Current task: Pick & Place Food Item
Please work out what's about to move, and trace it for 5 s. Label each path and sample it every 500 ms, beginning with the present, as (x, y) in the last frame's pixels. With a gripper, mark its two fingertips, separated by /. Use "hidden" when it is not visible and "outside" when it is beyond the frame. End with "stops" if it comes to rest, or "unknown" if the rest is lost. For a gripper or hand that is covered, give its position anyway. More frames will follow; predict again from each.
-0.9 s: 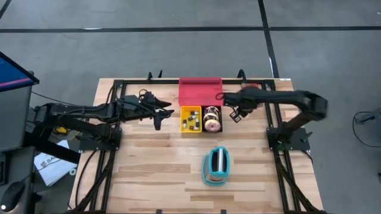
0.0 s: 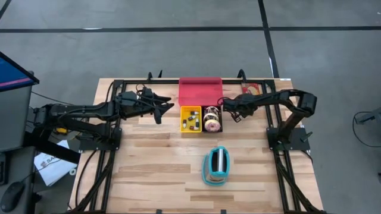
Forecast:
red food packet: (252, 95) (252, 95) (252, 94) (236, 93) (220, 91) (205, 86) (199, 86) (202, 94) stops
robot's left gripper: (171, 98)/(174, 103) (171, 98)/(174, 103) (171, 97)/(174, 102) (171, 97)/(174, 101) (171, 96)/(174, 101) (171, 96)/(174, 101) (171, 96)/(174, 101) (171, 97)/(174, 103) (161, 97)/(163, 104) (149, 101)/(151, 107) (143, 106)/(145, 111)
robot's right gripper: (247, 110)/(250, 108) (249, 107)/(252, 105) (250, 104)/(251, 103) (250, 98)/(250, 98) (236, 82)/(236, 82) (209, 77)/(209, 77) (200, 79)/(200, 79) (210, 89)/(211, 87) (218, 80)/(220, 78) (230, 99)/(231, 98) (225, 111)/(226, 109)

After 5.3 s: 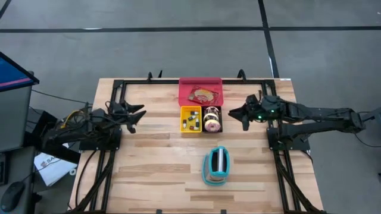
robot's left gripper: (144, 106)/(146, 111) (149, 111)/(151, 115) (151, 114)/(153, 117) stops
robot's right gripper: (228, 114)/(229, 112) (234, 120)/(234, 118) (238, 122)/(237, 119) (240, 127)/(240, 124) stops

